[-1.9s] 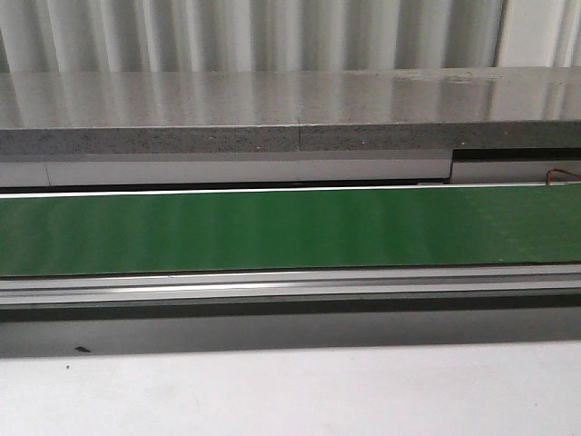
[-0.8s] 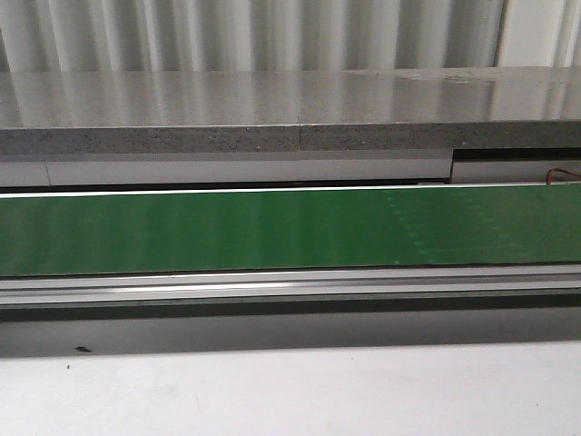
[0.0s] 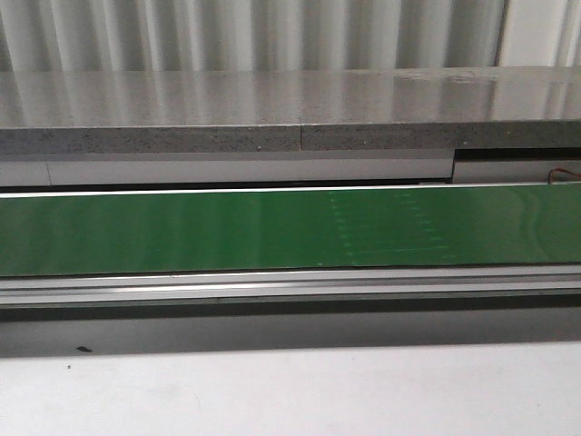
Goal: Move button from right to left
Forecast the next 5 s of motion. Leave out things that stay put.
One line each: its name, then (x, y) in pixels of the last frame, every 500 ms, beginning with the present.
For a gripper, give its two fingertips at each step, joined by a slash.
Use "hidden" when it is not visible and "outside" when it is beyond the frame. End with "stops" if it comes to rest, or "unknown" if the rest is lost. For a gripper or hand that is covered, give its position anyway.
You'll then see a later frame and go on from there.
yellow-capped push button with blue base: hidden hidden hidden hidden (579, 163) (569, 179) (549, 191) (513, 193) (474, 194) (435, 195) (395, 196)

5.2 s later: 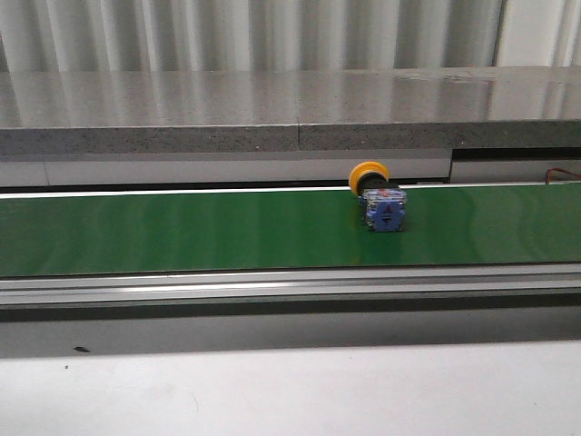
yellow-capped push button with blue base: (378, 196) (337, 197) (295, 199) (256, 200) (203, 187) (121, 151) (38, 116) hidden hidden hidden hidden
robot's left gripper: outside (102, 124)/(170, 80) (217, 180)/(291, 160) (215, 222)/(284, 213) (220, 223)/(255, 220) (134, 152)/(169, 148) (18, 134)/(50, 133) outside outside stops

